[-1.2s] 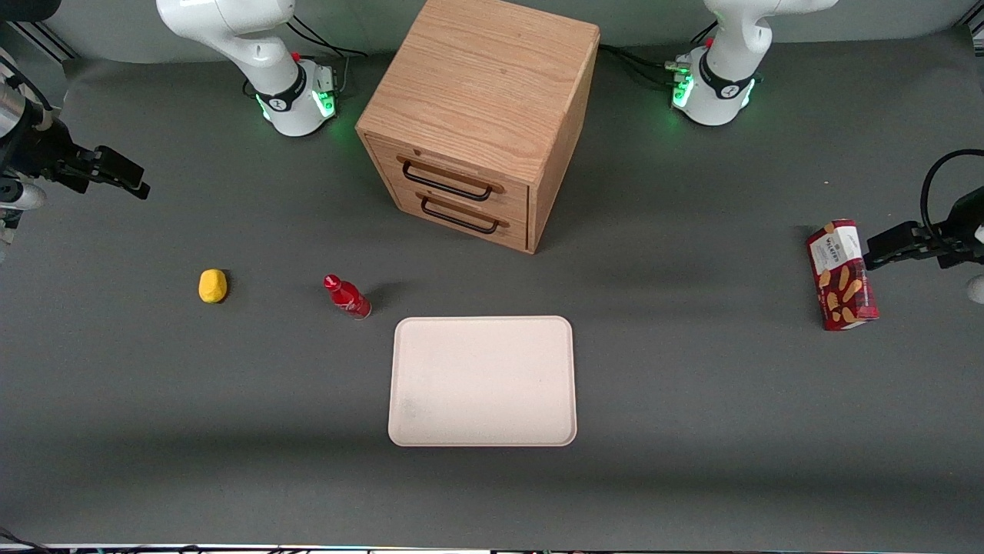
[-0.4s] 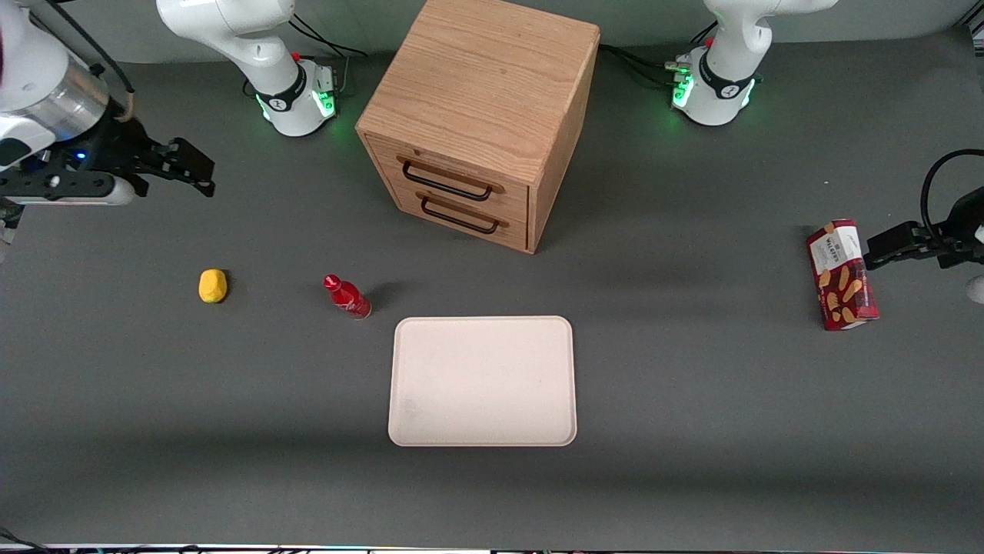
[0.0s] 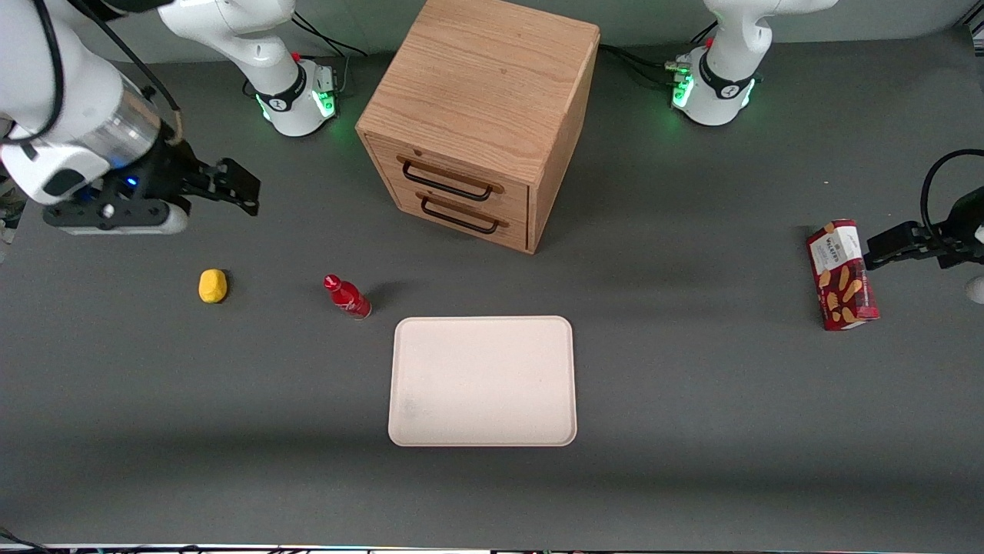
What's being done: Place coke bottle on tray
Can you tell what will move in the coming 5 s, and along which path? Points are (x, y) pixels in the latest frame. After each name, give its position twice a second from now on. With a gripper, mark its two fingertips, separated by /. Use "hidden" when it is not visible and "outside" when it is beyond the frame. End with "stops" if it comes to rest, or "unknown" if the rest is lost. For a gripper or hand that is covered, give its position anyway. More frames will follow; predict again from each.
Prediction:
red coke bottle: (347, 297) (347, 297) (347, 297) (347, 297) (347, 297) (348, 298) (340, 296) (311, 285) (273, 271) (321, 329) (363, 367)
gripper: (193, 212)/(256, 211) (236, 260)/(294, 258) (280, 287)/(331, 286) (305, 289)/(350, 287) (313, 287)/(356, 285) (326, 288)/(348, 288) (328, 290)/(343, 289) (276, 268)/(294, 266) (236, 256)/(257, 254) (293, 322)/(313, 318) (350, 376)/(368, 372)

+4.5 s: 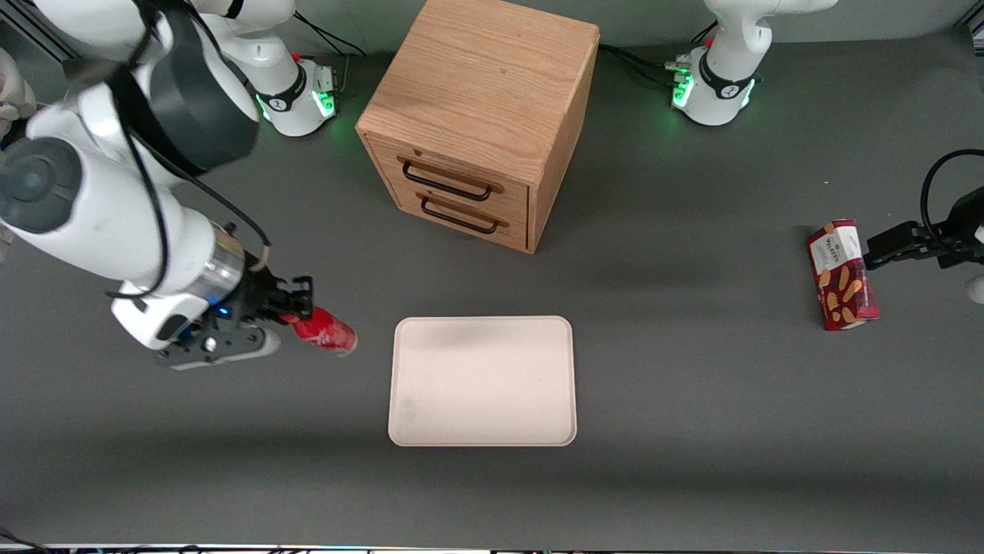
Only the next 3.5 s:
red coke bottle: (321, 329) (363, 367) (398, 399) (403, 399) stops
gripper: (293, 322)/(313, 318) (350, 376)/(368, 372) (380, 392)/(396, 388) (383, 393)/(406, 388) (372, 397)/(418, 387) (360, 394)/(409, 384) (229, 302)/(283, 301) (140, 205)/(191, 207)

